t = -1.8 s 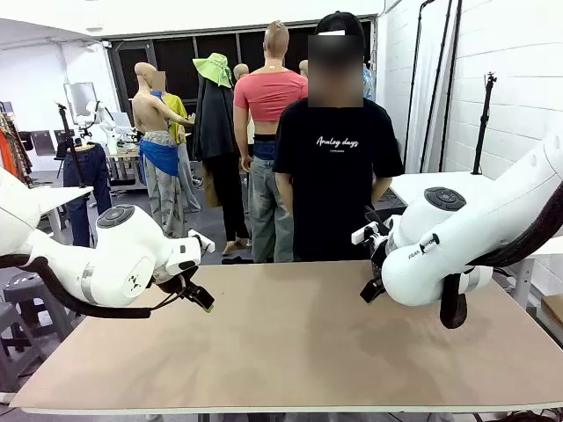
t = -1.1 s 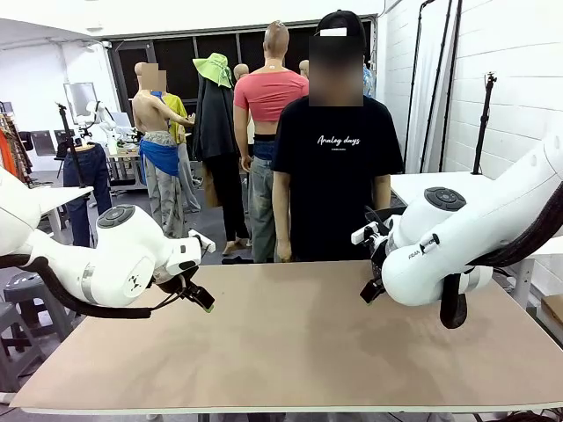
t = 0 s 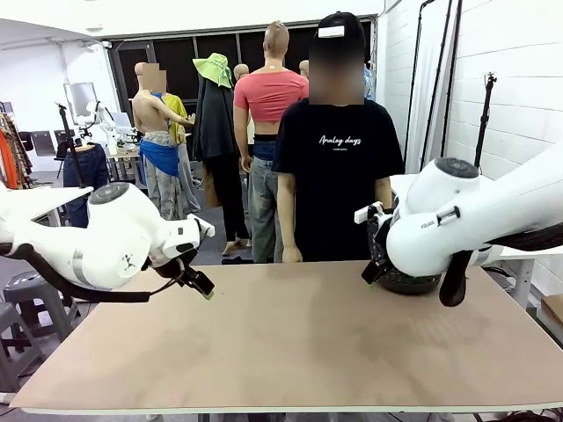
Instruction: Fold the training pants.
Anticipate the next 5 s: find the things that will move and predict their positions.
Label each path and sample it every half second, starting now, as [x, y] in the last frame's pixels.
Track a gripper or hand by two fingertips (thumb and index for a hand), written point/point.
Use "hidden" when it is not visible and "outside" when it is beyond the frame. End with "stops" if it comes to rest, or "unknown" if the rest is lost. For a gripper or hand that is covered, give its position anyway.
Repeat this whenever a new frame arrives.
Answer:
grey training pants: hidden hidden [410, 248] [410, 248] [410, 248] [410, 248] [408, 237] [404, 191] [362, 108] [297, 173] [295, 187]
left gripper: [210, 297]/[209, 295] [205, 280]/[205, 278] [201, 263]/[200, 261] [199, 257]/[198, 254] stops
right gripper: [369, 285]/[369, 282] [375, 268]/[375, 265] [380, 251]/[381, 249] [382, 244]/[383, 242] stops
hand on the left: [301, 260]/[296, 268] [299, 260]/[294, 268] [298, 260]/[293, 268] [322, 252]/[318, 260] [364, 239]/[361, 247] [406, 226]/[404, 234] [400, 203]/[397, 212] [394, 135]/[390, 150] [308, 21]/[303, 25] [274, 82]/[274, 86] [272, 121]/[279, 134]
hand on the right: outside outside outside outside outside outside outside outside [400, 77]/[407, 72] [319, 100]/[301, 116] [311, 143]/[300, 161]

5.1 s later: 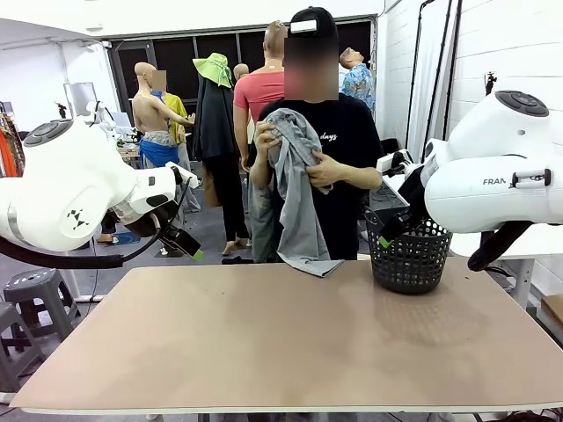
grey training pants: [298, 186] [290, 204] [311, 224] [311, 233] [310, 242] [312, 254] [290, 171] [292, 185] [288, 147] [286, 147] [291, 168]
hand on the left: [273, 126]/[281, 141] [277, 172]/[279, 185] [309, 171]/[310, 178] [294, 172]/[295, 182] [279, 174]/[280, 185] [274, 191]/[276, 200] [231, 76]/[229, 90] [224, 26]/[217, 40] outside [229, 45]/[223, 69] [234, 52]/[231, 70]
hand on the right: [314, 153]/[306, 170] [338, 137]/[337, 146] [307, 123]/[304, 130] [324, 145]/[320, 153] [341, 167]/[337, 176] [347, 191]/[341, 198] [348, 57]/[345, 72] [346, 21]/[343, 39] outside [347, 40]/[339, 54] [346, 46]/[338, 59]

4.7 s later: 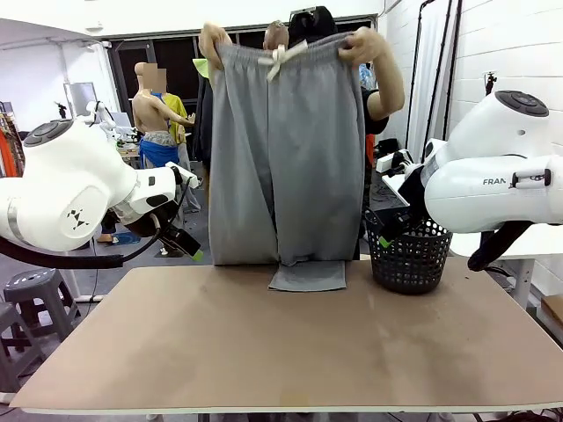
grey training pants: [287, 164] [294, 171] [301, 178] [300, 180] [304, 191] [307, 195] [312, 190] [306, 183] [301, 172] [280, 146] [265, 125]
hand on the left: [229, 45]/[223, 69] [237, 57]/[237, 71] [246, 69]/[252, 73] [241, 67]/[251, 63] [267, 76]/[273, 76] [276, 77]/[281, 81] [274, 87]/[281, 84] [290, 63]/[303, 62] [290, 63]/[299, 64] outside outside
hand on the right: [347, 40]/[339, 54] [345, 51]/[338, 63] [343, 62]/[337, 72] [337, 69]/[333, 77] [314, 80]/[307, 87] [305, 84]/[298, 91] [325, 75]/[317, 82] [302, 55]/[296, 65] [302, 83]/[295, 93] [305, 161]/[295, 171] [296, 152]/[283, 161]

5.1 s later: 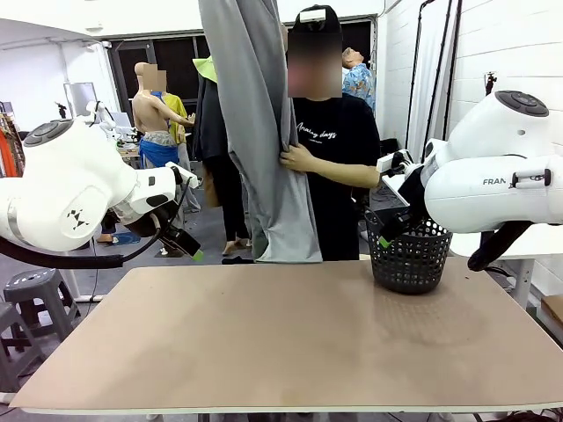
grey training pants: [262, 121] [270, 130] [281, 156] [283, 172] [276, 183] [276, 176] [279, 171] [301, 188] [299, 195] [297, 203] [295, 208]
left gripper: [200, 258]/[199, 255] [200, 258]/[199, 255] [200, 258]/[199, 255] [200, 258]/[199, 255] [200, 258]/[199, 255] [200, 258]/[199, 255] [200, 258]/[199, 255] [200, 258]/[199, 255] [200, 258]/[199, 255] [196, 261]/[195, 258] [179, 275]/[179, 272]
right gripper: [382, 244]/[383, 241] [382, 244]/[383, 241] [382, 244]/[383, 241] [382, 244]/[383, 241] [382, 244]/[383, 241] [382, 244]/[383, 241] [382, 244]/[383, 241] [382, 244]/[383, 241] [382, 244]/[383, 241] [385, 245]/[386, 242] [400, 251]/[401, 248]
hand on the left: outside [261, 0]/[256, 3] [270, 40]/[272, 47] [278, 61]/[277, 76] [260, 77]/[265, 87] [271, 76]/[272, 89] [286, 77]/[285, 92] [315, 107]/[315, 125] [312, 118]/[311, 136] [308, 127]/[307, 146] [305, 136]/[304, 156]
hand on the right: [294, 146]/[281, 155] [316, 197]/[309, 212] [323, 116]/[316, 126] [299, 65]/[292, 70] [276, 75]/[268, 78] [298, 75]/[293, 83] [349, 180]/[353, 189] [377, 211]/[382, 219] [376, 211]/[380, 219] stops

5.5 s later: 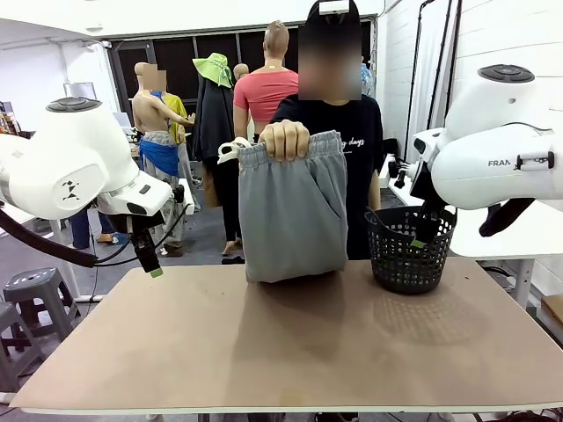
left gripper: [157, 276]/[157, 273] [157, 276]/[157, 273] [155, 279]/[159, 253] [168, 268]/[177, 245] [175, 272]/[182, 248] [184, 270]/[191, 243] [200, 266]/[205, 234] [211, 259]/[216, 226] [222, 255]/[228, 222] stops
right gripper: [416, 246]/[417, 244] [417, 245]/[418, 243] [410, 244]/[406, 229] [391, 242]/[387, 223] [389, 251]/[382, 228] [383, 252]/[377, 225] [370, 252]/[365, 221] [359, 249]/[353, 219] [351, 247]/[345, 218] [349, 246]/[344, 217] [348, 242]/[344, 212]

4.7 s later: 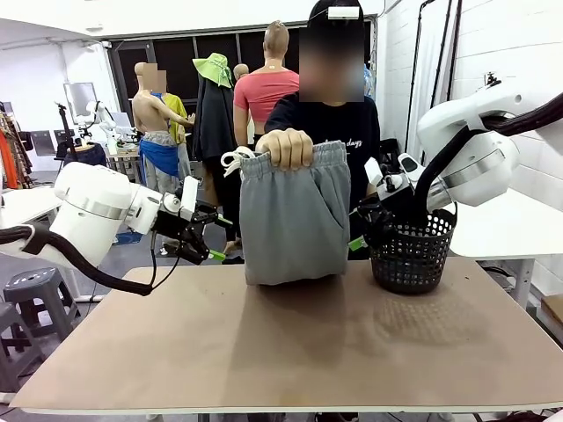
left gripper: [224, 258]/[232, 223] [225, 251]/[228, 216] [239, 255]/[241, 219] [245, 245]/[245, 211] [252, 242]/[251, 206] [259, 231]/[254, 197] [261, 220]/[255, 190] [267, 215]/[259, 186] [271, 209]/[262, 183] [276, 206]/[268, 188] [279, 198]/[276, 193]
right gripper: [349, 246]/[344, 216] [347, 240]/[344, 209] [344, 236]/[341, 203] [343, 240]/[340, 206] [340, 234]/[337, 200] [337, 230]/[334, 196] [328, 223]/[327, 190] [322, 211]/[323, 180] [320, 206]/[322, 178] [316, 199]/[318, 182] [313, 194]/[314, 189]

